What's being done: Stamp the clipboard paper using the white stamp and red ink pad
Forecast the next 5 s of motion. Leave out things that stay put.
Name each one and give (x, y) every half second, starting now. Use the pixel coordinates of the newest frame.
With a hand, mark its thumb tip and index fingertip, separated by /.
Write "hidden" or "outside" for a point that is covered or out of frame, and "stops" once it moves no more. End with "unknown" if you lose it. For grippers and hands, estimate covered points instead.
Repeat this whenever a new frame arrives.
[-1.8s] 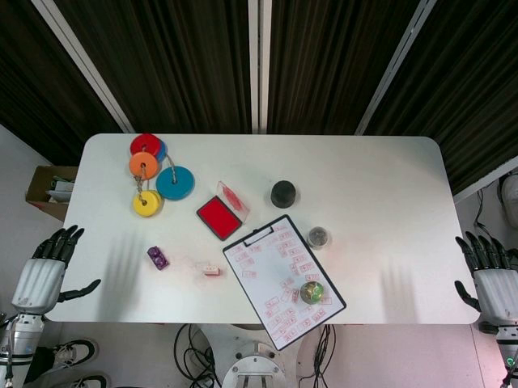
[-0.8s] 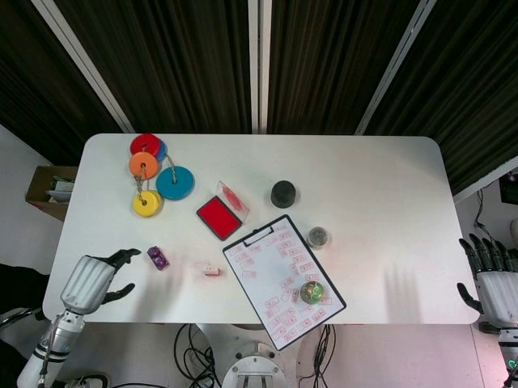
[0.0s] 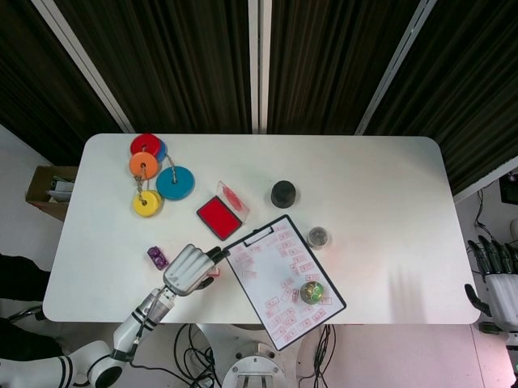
white stamp: (211, 271) (211, 271) (211, 271) (211, 271) (210, 270) (210, 270) (210, 267) (211, 252) (216, 225) (221, 209) (219, 211)
left robot hand: (213, 279)/(229, 253) (218, 274)/(230, 254) (213, 274)/(223, 257) (212, 274)/(220, 259) (212, 273)/(218, 262) (213, 273)/(216, 264) (215, 270)/(216, 260) (217, 255)/(217, 245) (221, 228)/(221, 217) (226, 213)/(225, 202) (224, 214)/(222, 203)

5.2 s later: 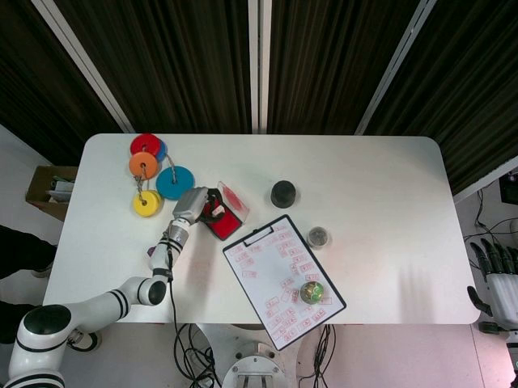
white stamp: (218, 212) (219, 215) (218, 214) (220, 222) (239, 258) (260, 259) (268, 255) (270, 252) (270, 253) (267, 252) (250, 249)
left robot hand: (223, 214)/(221, 204) (223, 217)/(221, 207) (223, 216)/(221, 206) (226, 225)/(224, 213) (245, 261)/(244, 250) (265, 262)/(265, 252) (274, 258)/(274, 248) (276, 255)/(275, 245) (276, 256)/(275, 245) (273, 255)/(272, 244) (256, 252)/(255, 242)

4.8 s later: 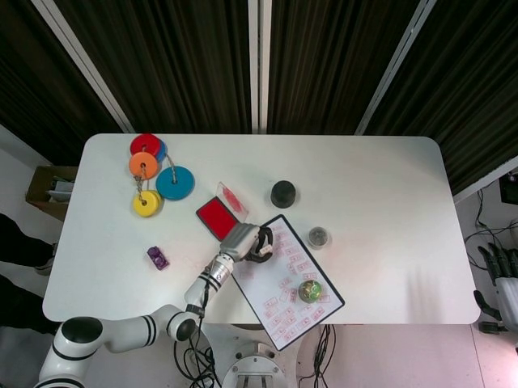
white stamp: (265, 251) (228, 247) (198, 248) (186, 259) stops
left robot hand: (271, 254)/(270, 243) (234, 250)/(233, 240) (203, 250)/(202, 240) (191, 261)/(190, 252) (192, 264)/(190, 255) (192, 263)/(191, 255) (192, 263)/(193, 253) (192, 264)/(196, 247) (192, 264)/(198, 244) stops
right robot hand: (476, 292)/(478, 247) (469, 292)/(470, 248) (463, 292)/(464, 248) (462, 291)/(462, 248) (461, 292)/(461, 249) (463, 293)/(463, 249) stops

